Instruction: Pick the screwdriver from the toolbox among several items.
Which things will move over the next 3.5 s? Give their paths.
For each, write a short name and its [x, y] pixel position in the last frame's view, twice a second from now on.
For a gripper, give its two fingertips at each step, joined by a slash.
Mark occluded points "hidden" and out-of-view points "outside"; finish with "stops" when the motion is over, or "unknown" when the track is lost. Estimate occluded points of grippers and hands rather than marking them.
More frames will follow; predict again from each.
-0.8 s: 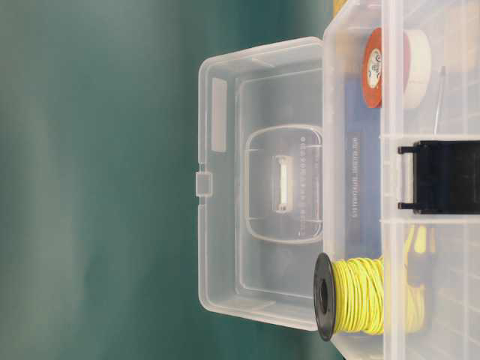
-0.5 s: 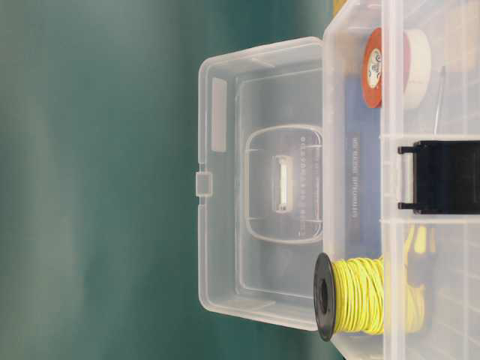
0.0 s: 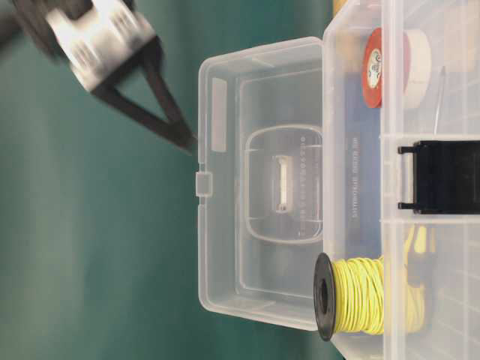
yellow and black screwdriver: [425, 212] [425, 212] [425, 212] [365, 212] [304, 217] hidden hidden hidden
black robot gripper: [192, 153]/[198, 141] [352, 220]/[358, 215] [437, 222]/[425, 217] [379, 215]/[375, 209] [320, 220]/[322, 213] outside outside [295, 194]/[309, 186]

